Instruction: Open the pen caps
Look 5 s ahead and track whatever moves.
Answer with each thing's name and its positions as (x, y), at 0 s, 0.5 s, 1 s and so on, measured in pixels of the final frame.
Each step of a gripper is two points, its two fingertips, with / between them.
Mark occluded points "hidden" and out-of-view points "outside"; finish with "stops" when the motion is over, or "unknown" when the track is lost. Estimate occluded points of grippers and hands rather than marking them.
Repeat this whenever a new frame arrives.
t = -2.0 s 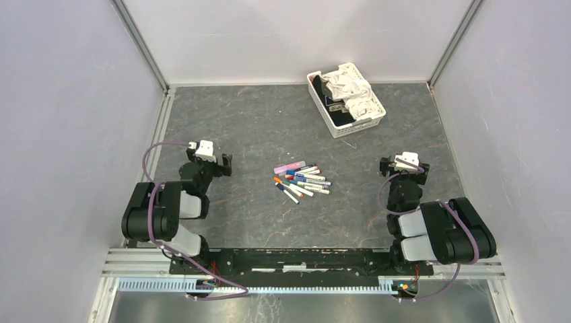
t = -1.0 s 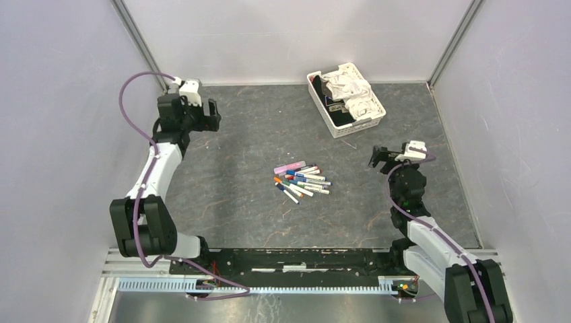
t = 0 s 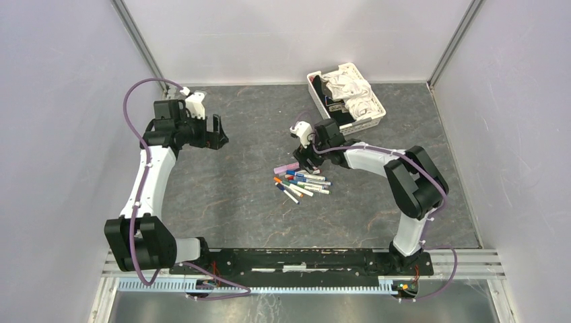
pink highlighter body: (293, 166) (293, 166) (293, 166) (290, 163) (287, 160) (280, 161) (277, 181) (276, 186) (277, 185) (283, 185) (311, 189)
pink highlighter cap: (279, 170) (279, 170) (279, 170) (277, 163) (274, 155) (266, 155) (264, 172) hidden hidden hidden hidden
robot's left gripper: (206, 135)/(227, 139) (208, 136)/(229, 141) (208, 132)/(228, 138) (206, 133)/(226, 143) (217, 147)/(233, 158) (234, 152)/(243, 174) (253, 157)/(248, 182) (257, 172)/(253, 180) (257, 172)/(255, 176) (259, 168)/(257, 171) (242, 156)/(241, 159)
robot's right gripper: (300, 166)/(310, 152) (297, 165)/(306, 150) (291, 169)/(298, 153) (287, 166)/(291, 154) (287, 161)/(288, 159) (277, 160)/(277, 160) (270, 179)/(270, 178) (265, 180)/(265, 179) (261, 185)/(261, 181) (270, 183)/(270, 180) (300, 189)/(301, 187)

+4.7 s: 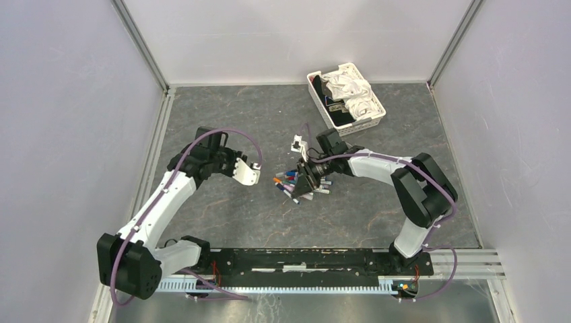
pink highlighter body: (300, 192) (322, 186) (345, 180) (363, 176) stops
clear pen cap: (280, 174) (280, 174) (280, 174) (280, 174) (280, 174) (280, 174) (278, 173) (277, 173) (277, 172) (277, 172) (277, 162)
robot's left gripper: (235, 153)/(234, 157) (251, 160)/(250, 164) (252, 169)/(253, 172) (257, 168)/(258, 171) (257, 153)/(264, 173) (246, 130)/(258, 151) (242, 140)/(254, 159) stops
robot's right gripper: (292, 195)/(293, 193) (299, 178)/(300, 176) (353, 175)/(357, 173) (358, 173)/(365, 171) (349, 165)/(359, 162) (309, 165)/(314, 159) (305, 172)/(308, 167) (306, 178)/(310, 172) (296, 163)/(300, 156) (299, 167)/(303, 161) (300, 168)/(300, 166)

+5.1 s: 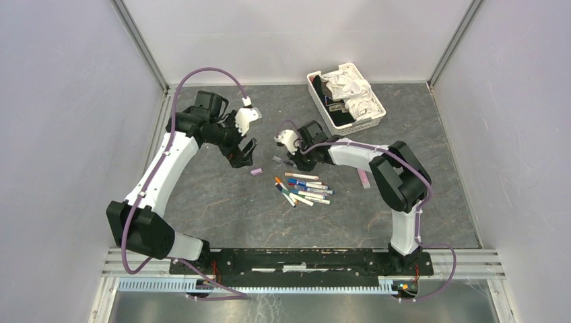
dark purple pen body: (291, 164) (286, 168) (281, 173) (278, 180) (275, 186) (275, 186) (298, 187) (337, 171) (348, 174) (352, 177) (352, 177)
clear pen cap: (277, 160) (272, 163) (266, 167) (263, 175) (261, 182) (261, 183) hidden hidden hidden hidden (252, 187)
robot's left gripper: (241, 143)/(252, 163) (244, 149)/(251, 172) (250, 150)/(253, 172) (260, 168)/(260, 184) (261, 184)/(261, 185) (260, 182)/(260, 183) (245, 173)/(245, 174) (245, 184)/(245, 184) (255, 187)/(255, 188) (253, 181)/(255, 189) (248, 145)/(256, 166)
robot's right gripper: (300, 168)/(300, 167) (297, 166)/(297, 166) (291, 176)/(291, 176) (285, 183)/(285, 183) (282, 188)/(283, 185) (271, 189)/(271, 189) (290, 189)/(290, 189) (330, 171)/(330, 171) (350, 172)/(350, 172) (346, 172)/(352, 170) (310, 166)/(316, 159)

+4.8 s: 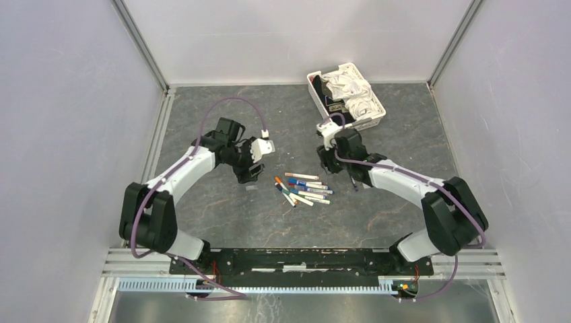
white marker with peach tip: (303, 176) (304, 176) (304, 176) (303, 171) (295, 175) (285, 182) (283, 182) (283, 183) (297, 183) (343, 175) (377, 176)
peach marker cap: (289, 174) (289, 172) (290, 171) (289, 164) (281, 168) (270, 176) hidden hidden (267, 181) hidden hidden
robot's left gripper: (252, 162)/(257, 179) (244, 138)/(255, 160) (244, 137)/(255, 158) (246, 141)/(256, 162) (254, 152)/(257, 177) (264, 158)/(262, 180) (263, 177)/(262, 181) (261, 181)/(261, 182) (239, 166)/(239, 167) (242, 180)/(242, 181) (245, 177)/(247, 184)
robot's right gripper: (323, 164)/(331, 159) (303, 174)/(308, 168) (303, 177)/(305, 174) (301, 170)/(302, 169) (289, 167)/(289, 166) (280, 179)/(280, 179) (277, 181)/(277, 181) (271, 185)/(271, 185) (291, 188)/(291, 188) (350, 166)/(350, 166) (380, 171)/(380, 171)

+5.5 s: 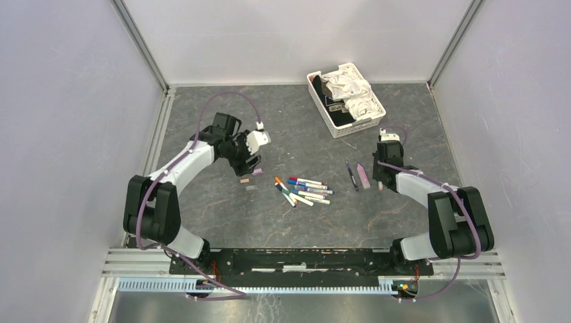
white marker with red tip: (307, 181) (307, 181) (307, 181) (307, 180) (307, 177) (295, 179) (279, 182) stops
red marker cap: (293, 178) (293, 178) (293, 178) (293, 176) (294, 170) (280, 171) (262, 173) hidden hidden hidden hidden
robot's left gripper: (246, 155)/(253, 171) (220, 126)/(238, 143) (216, 125)/(236, 140) (227, 145)/(242, 161) (235, 148)/(248, 164) (246, 160)/(250, 181) (253, 162)/(253, 185) (263, 179)/(262, 183) (262, 180)/(262, 180) (261, 175)/(260, 184) (259, 180)/(258, 183)
robot's right gripper: (379, 173)/(382, 173) (372, 165)/(383, 166) (321, 167)/(329, 162) (305, 180)/(309, 174) (305, 175)/(306, 174) (294, 167)/(294, 167) (273, 177)/(273, 177) (270, 182)/(270, 182) (267, 183)/(268, 179) (266, 183)/(266, 183) (267, 184)/(267, 184)

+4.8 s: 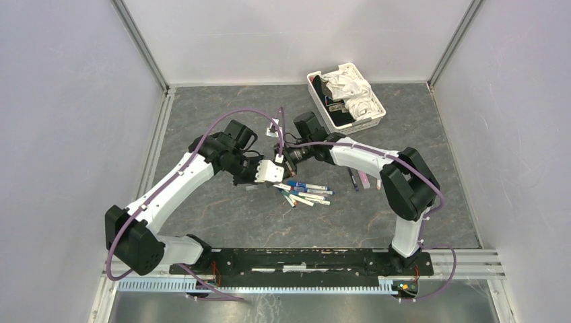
white marker with red tip: (277, 184) (275, 184) (288, 183) (341, 172) (368, 171) hidden hidden hidden hidden hidden hidden
robot's left gripper: (258, 179)/(258, 183) (261, 181)/(260, 183) (250, 173)/(250, 173) (247, 175)/(247, 175) (254, 178)/(254, 178) (256, 171)/(256, 178) (251, 120)/(260, 144) (244, 127)/(254, 151) (246, 134)/(255, 157) stops
robot's right gripper: (268, 184)/(268, 184) (265, 183)/(265, 183) (280, 180)/(280, 180) (334, 169)/(334, 169) (369, 165)/(369, 165) (374, 162)/(374, 162) (364, 159)/(372, 158) (314, 172)/(318, 167) (306, 182)/(308, 178) (309, 183)/(315, 175) (309, 183)/(315, 173)

